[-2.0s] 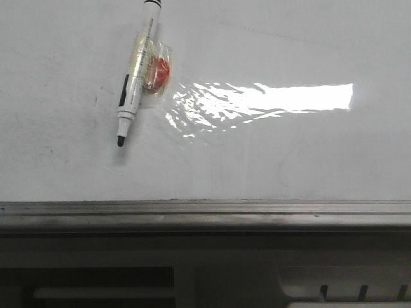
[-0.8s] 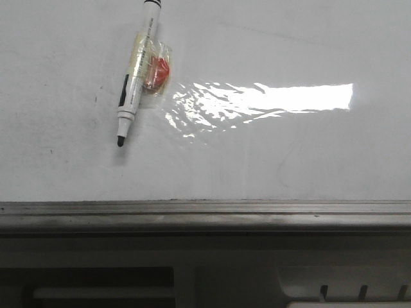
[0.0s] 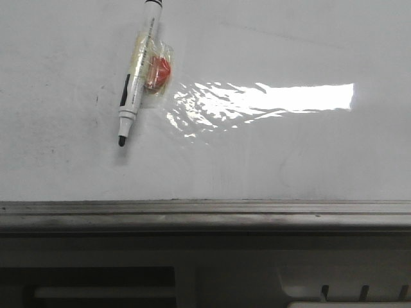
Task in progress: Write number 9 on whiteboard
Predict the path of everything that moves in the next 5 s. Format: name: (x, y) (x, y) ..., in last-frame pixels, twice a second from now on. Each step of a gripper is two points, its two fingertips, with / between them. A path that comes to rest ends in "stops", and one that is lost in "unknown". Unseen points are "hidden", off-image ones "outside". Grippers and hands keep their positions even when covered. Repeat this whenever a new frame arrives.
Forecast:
white marker with taped red magnet: (140, 70) (140, 70) (140, 70) (140, 70) (137, 67) (125, 48) (143, 23) (175, 26) (187, 27) (241, 19) (307, 8)
left gripper: outside outside (133, 84)/(89, 100) (144, 112)/(108, 120) (129, 123)/(105, 124) (94, 122)/(74, 115) (122, 112)/(97, 108) (154, 127)/(126, 120) (158, 102)/(129, 96) outside outside
right gripper: outside outside outside outside outside outside (239, 3)/(280, 14) (176, 15)/(274, 28) (182, 15)/(245, 18) outside outside

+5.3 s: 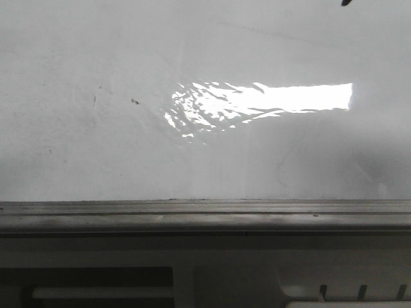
white marker with taped red magnet: (347, 2) (332, 18) (317, 35) (319, 35) (325, 24) (311, 32) (347, 86) (340, 42) (282, 34) (224, 25) (166, 16)
right gripper: outside outside outside (307, 33)/(331, 32) (316, 16)/(338, 15) (302, 22)/(324, 21) (324, 104)/(349, 103) (328, 31)/(353, 28) outside outside outside

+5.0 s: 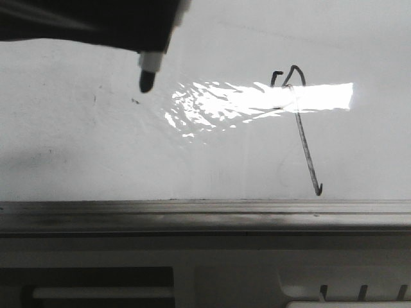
white marker with taped red magnet: (166, 16) (159, 28) (152, 39) (143, 50) (127, 58) (145, 66) (155, 73) (155, 77) stops
left gripper: (172, 27)/(145, 31) (166, 65)/(138, 67) (161, 104)/(131, 103) (153, 131)/(123, 129) (139, 113)/(113, 114) (159, 111)/(133, 114) (178, 108)/(146, 115) (187, 106)/(148, 116) outside outside outside

